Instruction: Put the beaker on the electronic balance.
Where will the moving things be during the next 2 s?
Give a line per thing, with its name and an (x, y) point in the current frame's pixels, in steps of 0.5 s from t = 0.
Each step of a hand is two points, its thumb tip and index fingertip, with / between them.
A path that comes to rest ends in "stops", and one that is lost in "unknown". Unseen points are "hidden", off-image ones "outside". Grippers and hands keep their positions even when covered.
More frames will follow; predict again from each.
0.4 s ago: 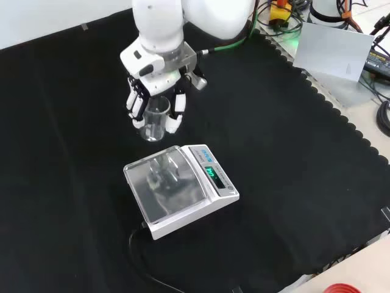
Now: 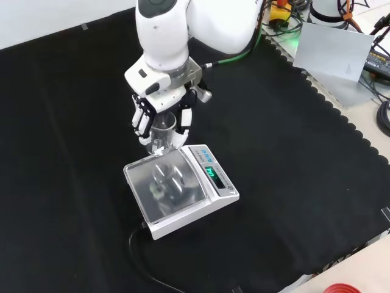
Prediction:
clear glass beaker: (161, 134) (163, 146) (166, 158) (167, 165) (165, 166)
white robot hand: (175, 142)/(146, 141) (178, 153)/(147, 154) (181, 165)/(150, 167) (182, 169)/(150, 172) (181, 168)/(144, 175)

